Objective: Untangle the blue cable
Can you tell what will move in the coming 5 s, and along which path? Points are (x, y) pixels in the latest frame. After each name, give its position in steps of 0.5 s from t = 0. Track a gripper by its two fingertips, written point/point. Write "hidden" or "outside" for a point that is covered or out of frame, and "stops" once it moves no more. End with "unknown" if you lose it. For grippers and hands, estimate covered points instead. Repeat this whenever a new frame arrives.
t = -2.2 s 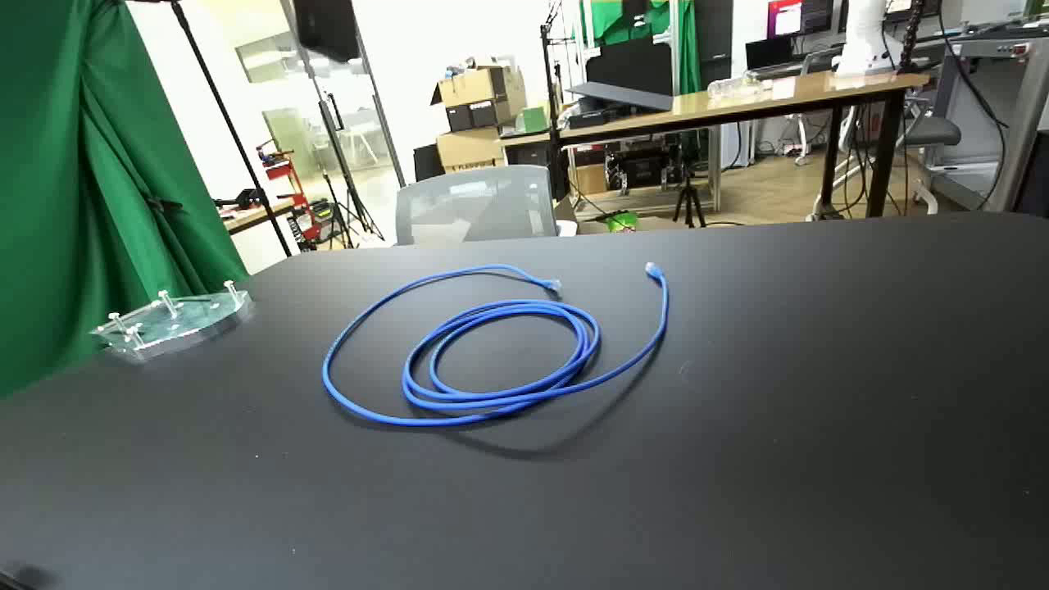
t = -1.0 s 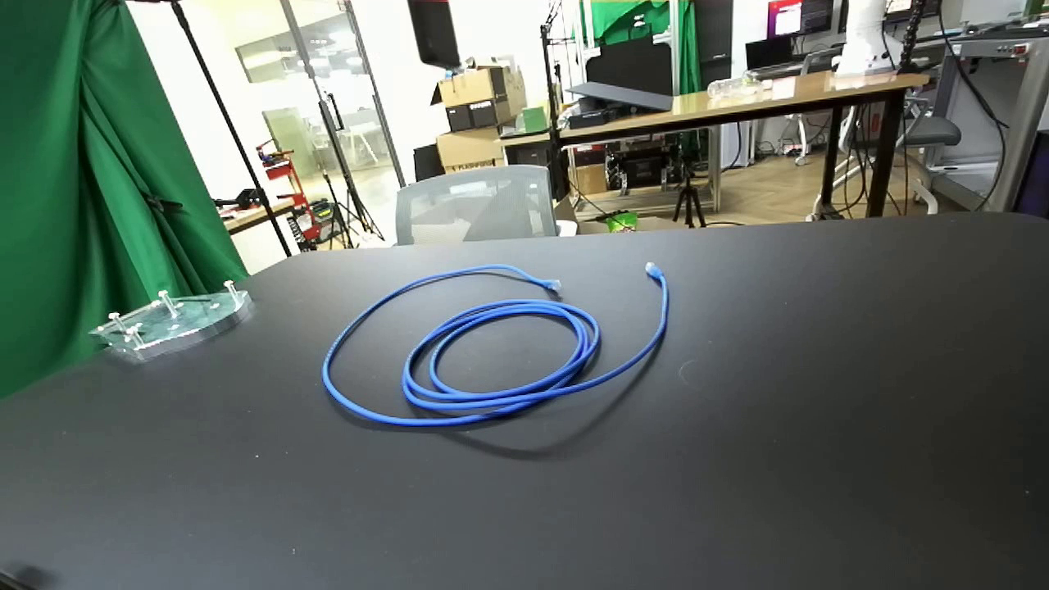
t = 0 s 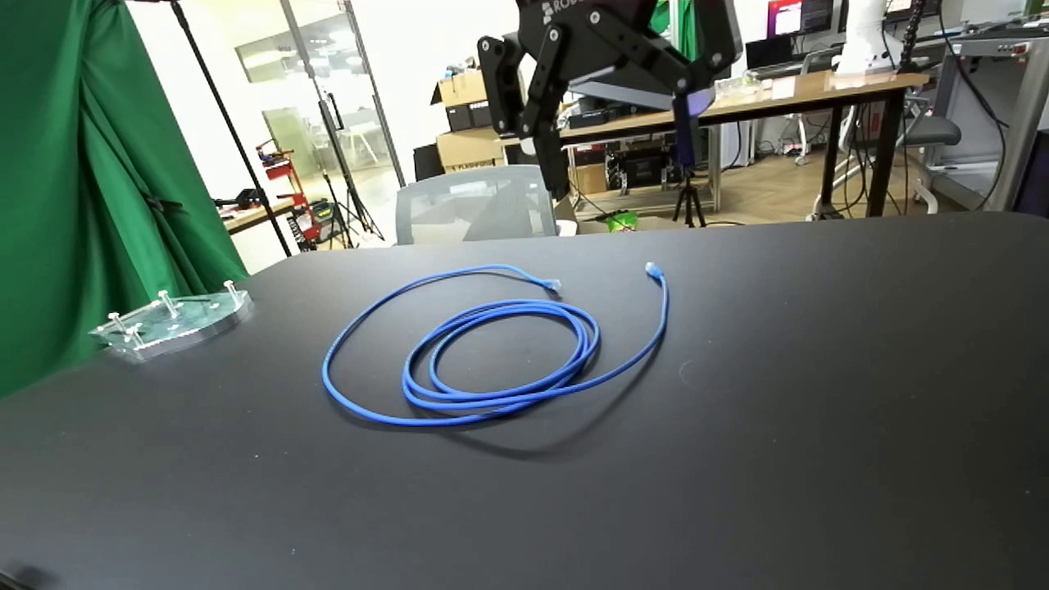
gripper: (685, 163)/(562, 187) (671, 216)/(558, 221) (680, 300)/(581, 281) (699, 330)/(610, 307) (691, 343)/(610, 321) (675, 356)/(631, 342) (652, 359)/(650, 358) (654, 351)/(651, 350) (676, 356)/(633, 342) (692, 360)/(623, 337) (670, 369)/(640, 357)

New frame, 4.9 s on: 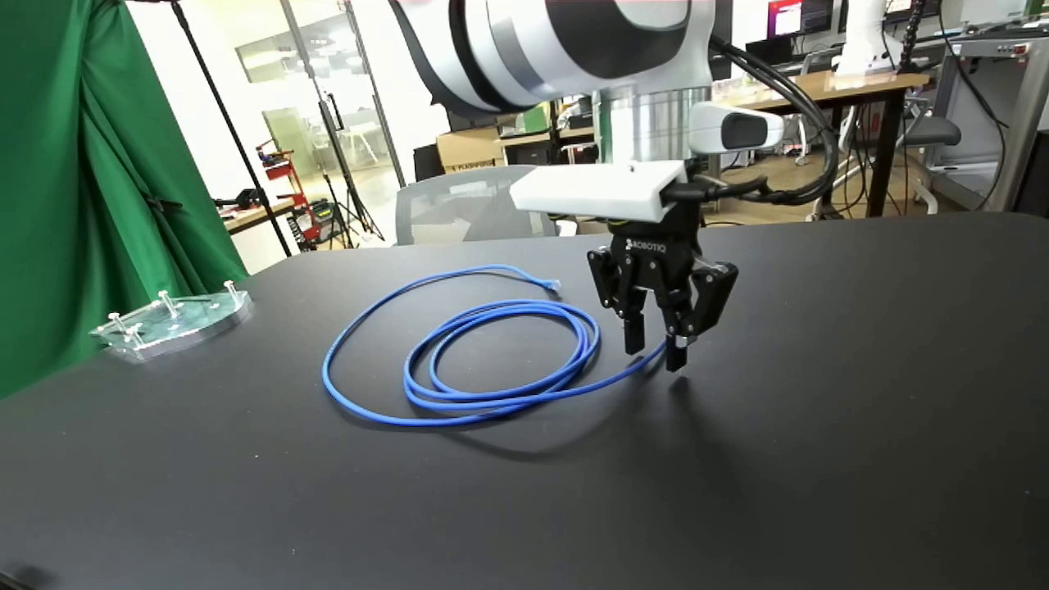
blue ethernet cable: (502, 349) (503, 349) (497, 331) (476, 315) (465, 309) (470, 311) (494, 307) (523, 298) (563, 288) (579, 300) (589, 311)
gripper: (676, 368)/(636, 353) (658, 364)/(653, 362) (647, 258)/(642, 258) (553, 154)/(549, 154) (474, 106)/(469, 106) (517, 144)/(512, 144) (612, 142)/(606, 142) (773, 107)/(765, 107) (966, 78)/(954, 77) outside/(1045, 187) outside

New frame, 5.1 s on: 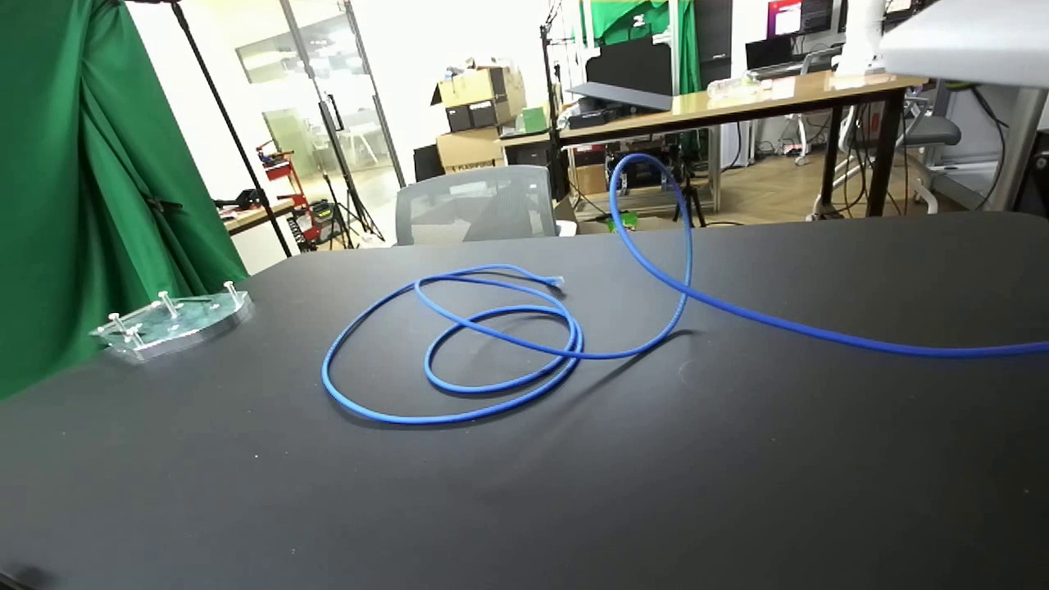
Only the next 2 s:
gripper: outside outside outside outside/(1017, 192) outside/(905, 83)

